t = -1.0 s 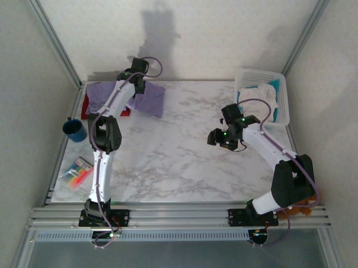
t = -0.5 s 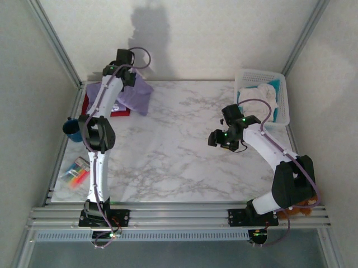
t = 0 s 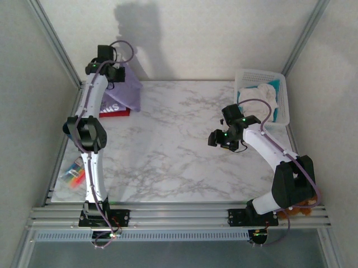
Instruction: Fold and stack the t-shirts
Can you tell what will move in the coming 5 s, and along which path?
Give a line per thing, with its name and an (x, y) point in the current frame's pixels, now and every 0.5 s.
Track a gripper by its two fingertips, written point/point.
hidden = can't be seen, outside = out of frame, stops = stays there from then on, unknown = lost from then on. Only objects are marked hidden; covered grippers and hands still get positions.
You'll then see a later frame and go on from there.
plain purple t-shirt: (123, 87) (119, 83) (111, 82) (106, 90) (104, 94) (102, 96) stops
left gripper: (116, 62)/(118, 62) (112, 57)/(115, 57) (99, 56)/(101, 56) (86, 71)/(88, 71) (83, 80)/(87, 80) (82, 82)/(92, 79) (109, 76)/(123, 75) (114, 92)/(126, 91) (115, 75)/(138, 80) (100, 105)/(125, 107) (89, 129)/(116, 127)
right gripper: (221, 147)/(222, 130) (221, 147)/(222, 130) (221, 147)/(222, 130) (221, 147)/(222, 130) (221, 147)/(222, 130) (221, 147)/(222, 130) (221, 147)/(222, 131) (220, 149)/(222, 132) (229, 144)/(226, 126) (234, 141)/(247, 136) (236, 134)/(261, 137)

